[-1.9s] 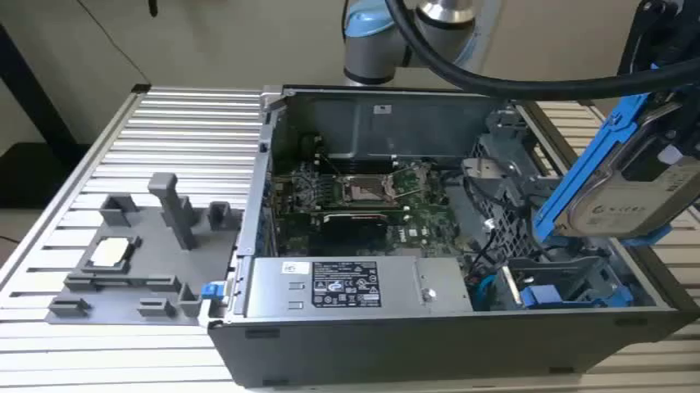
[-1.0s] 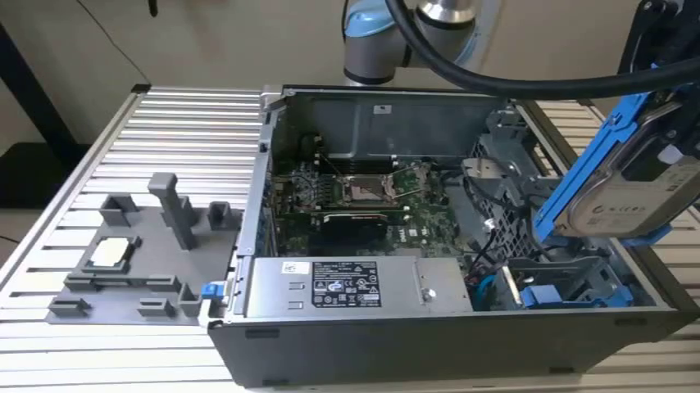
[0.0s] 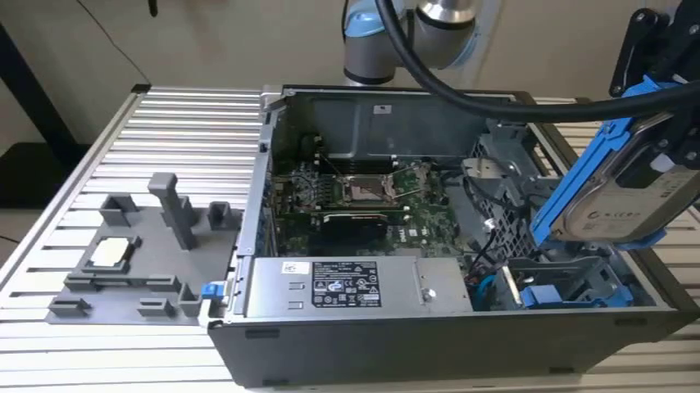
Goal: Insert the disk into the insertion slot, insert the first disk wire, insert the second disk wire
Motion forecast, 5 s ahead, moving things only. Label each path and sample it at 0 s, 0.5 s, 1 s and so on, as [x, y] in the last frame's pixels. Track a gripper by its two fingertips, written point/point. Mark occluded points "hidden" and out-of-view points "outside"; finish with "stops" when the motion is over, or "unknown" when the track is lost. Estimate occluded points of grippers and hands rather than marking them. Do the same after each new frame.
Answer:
hard disk in blue caddy: [644, 170] [641, 175] [639, 177] [637, 179] [634, 182] [631, 185] [628, 187] [625, 191] [622, 195] [618, 200] [615, 205]
gripper: [610, 164]/[628, 184] [607, 168]/[624, 188] [606, 170]/[623, 190] [604, 172]/[621, 192] [602, 174]/[618, 194] [598, 176]/[614, 196] [594, 178]/[609, 198] [590, 180]/[605, 201] [588, 186]/[602, 206] [585, 192]/[599, 212] [583, 196]/[597, 216]

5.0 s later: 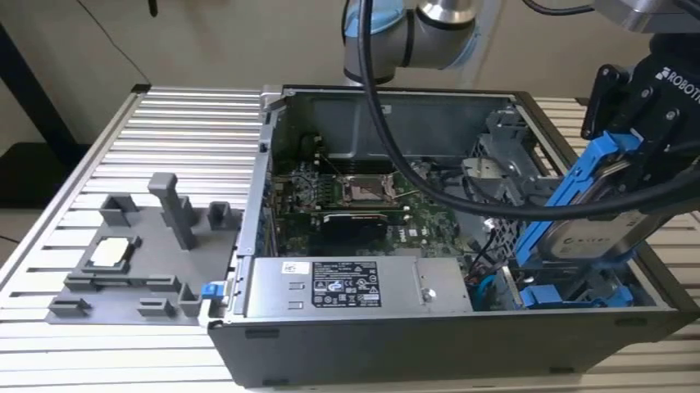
hard disk in blue caddy: [615, 205] [612, 210] [608, 214] [605, 218] [602, 222] [599, 227] [597, 231] [593, 235] [588, 240] [584, 245] [579, 251]
gripper: [583, 196]/[597, 216] [580, 201]/[594, 221] [578, 204]/[592, 224] [577, 208]/[590, 228] [575, 211]/[588, 231] [574, 215]/[587, 235] [570, 220]/[583, 240] [565, 226]/[577, 246] [561, 232]/[572, 251] [557, 236]/[568, 256] [554, 240]/[565, 259]

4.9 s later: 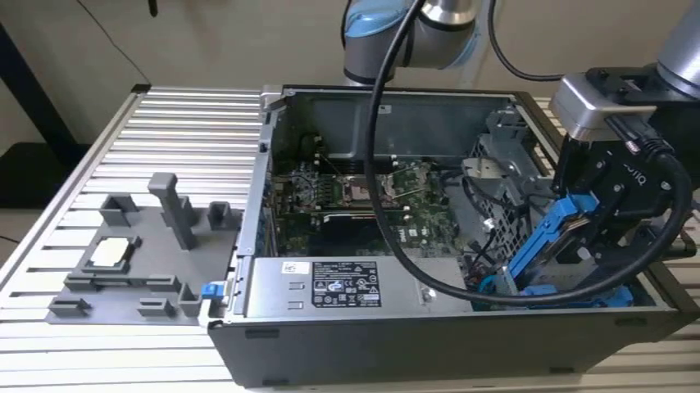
hard disk in blue caddy: [581, 249] [572, 258] [563, 268] [553, 277] [544, 286] stops
gripper: [555, 239]/[566, 258] [553, 242]/[564, 261] [552, 242]/[563, 261] [551, 238]/[565, 264] [553, 234]/[568, 261] [563, 222]/[579, 249] [569, 220]/[586, 246] [579, 216]/[597, 242] [581, 207]/[598, 232] [579, 199]/[595, 223] [581, 198]/[597, 222]

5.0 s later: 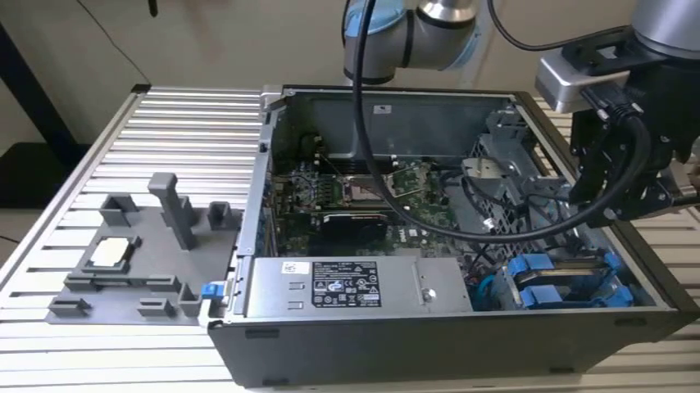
gripper: [581, 198]/[597, 222] [580, 199]/[596, 223] [581, 201]/[595, 221] [585, 207]/[590, 214] [586, 209]/[591, 216] [590, 212]/[595, 219] [596, 222]/[601, 229] [595, 229]/[601, 236] [591, 236]/[596, 243] [587, 242]/[592, 250] [584, 245]/[588, 253]

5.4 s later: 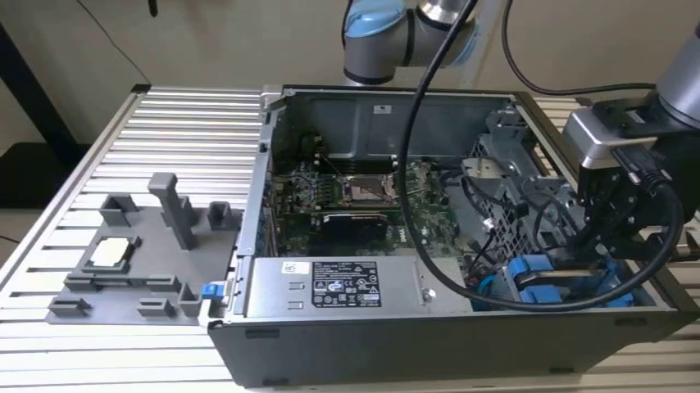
gripper: [582, 246]/[586, 254] [579, 252]/[584, 260] [576, 254]/[581, 261] [576, 254]/[580, 262] [575, 258]/[579, 265] [573, 260]/[578, 267] [573, 255]/[581, 269] [583, 244]/[592, 257] [595, 231]/[604, 244] [605, 220]/[615, 234] [605, 220]/[615, 234]

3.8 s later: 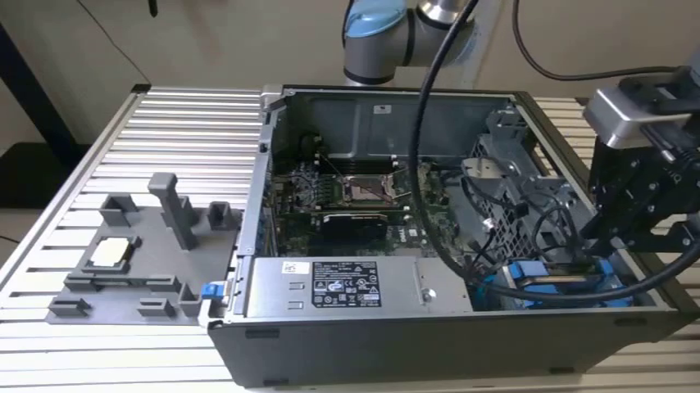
gripper: [590, 236]/[599, 250] [602, 223]/[612, 237] [605, 220]/[615, 234] [603, 221]/[613, 235] [601, 221]/[611, 235] [597, 218]/[607, 231] [586, 207]/[595, 220] [574, 192]/[582, 204] [560, 188]/[567, 200] [544, 190]/[551, 201] [528, 192]/[535, 204]

